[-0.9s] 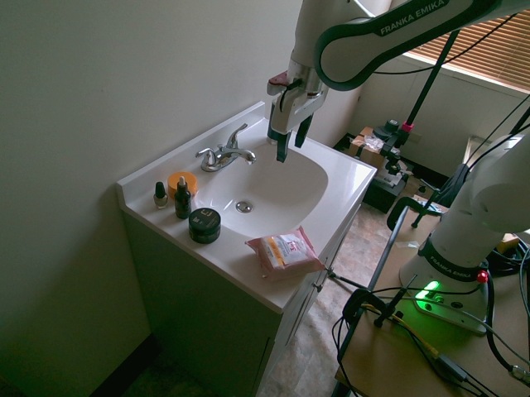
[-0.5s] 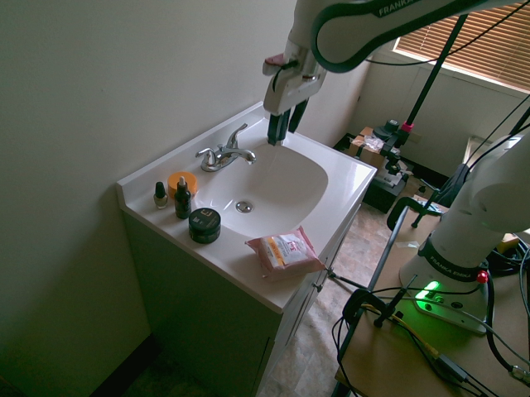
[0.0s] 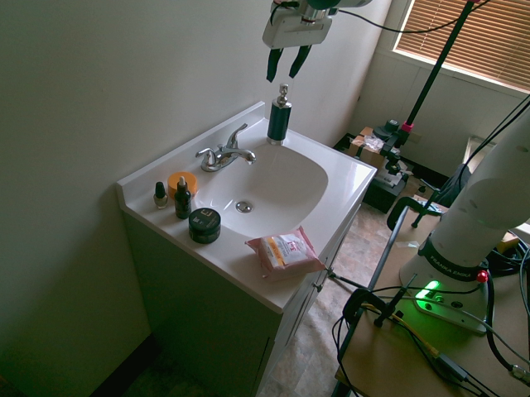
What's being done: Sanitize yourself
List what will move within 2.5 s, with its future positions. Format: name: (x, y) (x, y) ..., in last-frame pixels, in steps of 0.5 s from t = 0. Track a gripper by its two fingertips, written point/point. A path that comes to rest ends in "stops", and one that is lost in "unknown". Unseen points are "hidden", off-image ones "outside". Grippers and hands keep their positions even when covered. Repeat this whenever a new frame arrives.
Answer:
robot gripper: (270, 82)/(291, 78) (268, 79)/(282, 76) (279, 80)/(283, 80) (280, 84)/(284, 84) (281, 87)/(285, 87) (282, 90)/(286, 90)

